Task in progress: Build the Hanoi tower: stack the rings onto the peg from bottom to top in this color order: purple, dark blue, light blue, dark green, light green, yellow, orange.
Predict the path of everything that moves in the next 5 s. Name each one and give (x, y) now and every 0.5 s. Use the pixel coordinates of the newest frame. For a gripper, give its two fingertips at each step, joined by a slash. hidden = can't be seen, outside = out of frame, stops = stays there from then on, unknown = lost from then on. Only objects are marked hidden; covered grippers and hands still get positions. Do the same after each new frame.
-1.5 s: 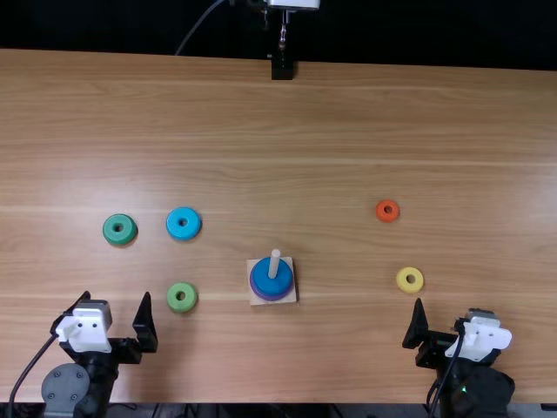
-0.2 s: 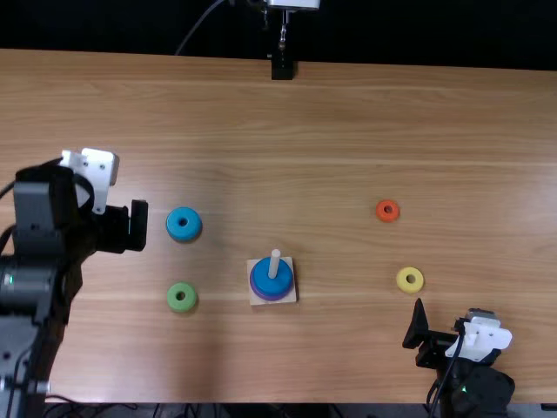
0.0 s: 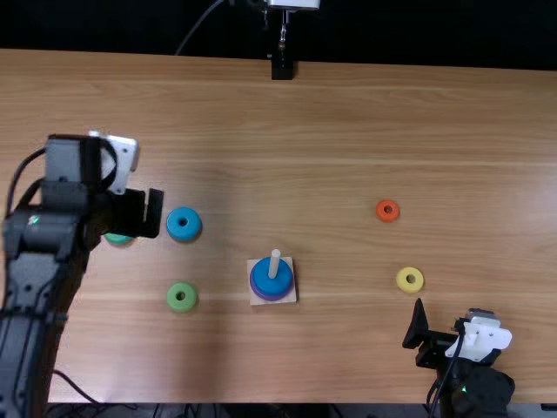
robot's left gripper: (100, 193)/(160, 203) (145, 212)/(196, 223) (152, 225)/(201, 235) (162, 209)/(209, 220) (161, 211)/(208, 221) (161, 211)/(208, 222) (160, 221)/(207, 231) (165, 221)/(201, 229) (166, 213)/(199, 221) (158, 231)/(195, 238) (175, 232)/(215, 241)

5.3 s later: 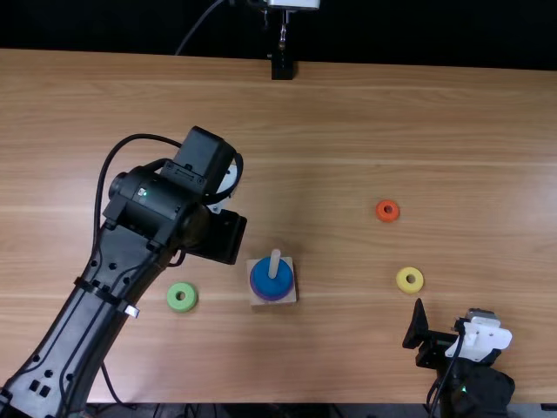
robot's left gripper: (194, 233)/(235, 243) (230, 240)/(270, 252) (243, 246)/(282, 259) (252, 251)/(290, 266) (257, 249)/(295, 263) (253, 248)/(298, 264) (251, 238)/(304, 256) (191, 180)/(249, 181) (95, 180)/(154, 176) (94, 221)/(150, 221) (89, 222)/(143, 222)

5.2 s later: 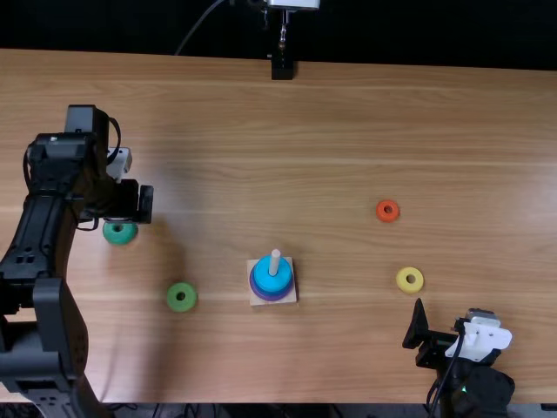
dark green ring: (119, 229) (119, 229) (119, 229) (119, 229) (117, 229) (114, 232) (123, 239) (135, 233) hidden hidden hidden
robot's left gripper: (92, 216)/(145, 216) (91, 227)/(142, 225) (93, 227)/(143, 225) (90, 229)/(140, 227) (88, 232)/(136, 229) (97, 231)/(129, 229) (101, 244)/(135, 243) (128, 229)/(165, 234) (190, 230)/(228, 236) (231, 249)/(269, 259) (246, 246)/(284, 256)

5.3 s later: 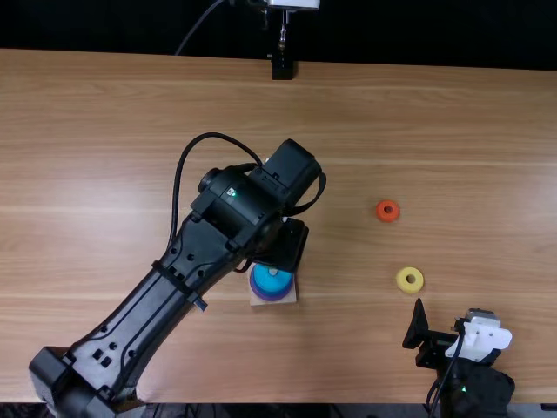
robot's left gripper: (253, 245)/(291, 254) (254, 246)/(291, 255) (258, 250)/(295, 260) (255, 251)/(303, 264) (250, 206)/(305, 213) (188, 210)/(243, 206) (140, 249)/(197, 259) (142, 267)/(196, 277) (146, 292)/(198, 305) (148, 300)/(198, 313) (151, 292)/(201, 305)

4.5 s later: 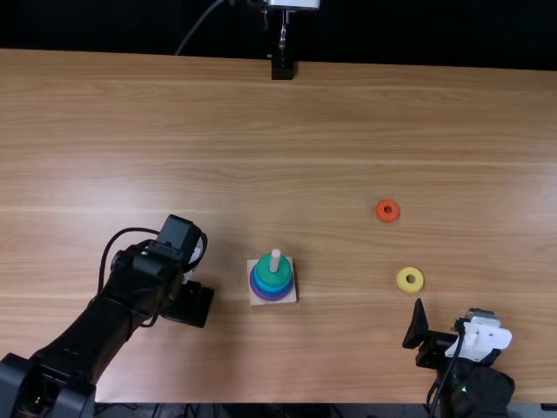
robot's left gripper: (148, 299)/(198, 311) (151, 292)/(201, 305) (155, 293)/(198, 303) (163, 295)/(190, 301) (162, 296)/(189, 302) (167, 270)/(186, 273) (156, 296)/(185, 300) (163, 293)/(207, 299) (171, 276)/(220, 282) (157, 273)/(206, 278) (163, 253)/(212, 259)

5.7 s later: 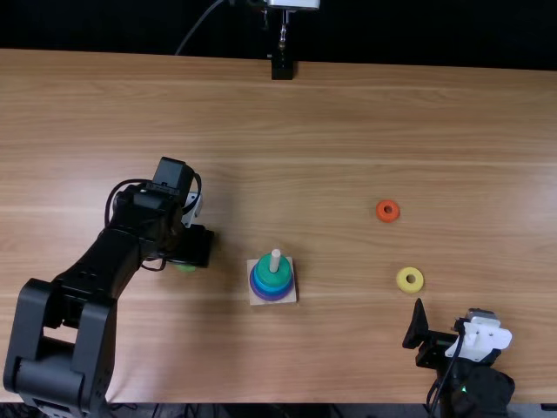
light green ring: (187, 257) (184, 258) (178, 251) (191, 239) (223, 239) (252, 247) (266, 251) (272, 251) (273, 259) (272, 265) (272, 265)
robot's left gripper: (166, 253)/(203, 257) (170, 255)/(197, 258) (162, 248)/(192, 252) (172, 228)/(204, 234) (207, 231)/(240, 237) (238, 239)/(272, 246) (249, 246)/(284, 254) (261, 243)/(294, 251) (255, 244)/(299, 254) (235, 201)/(289, 206) (145, 158)/(202, 156)

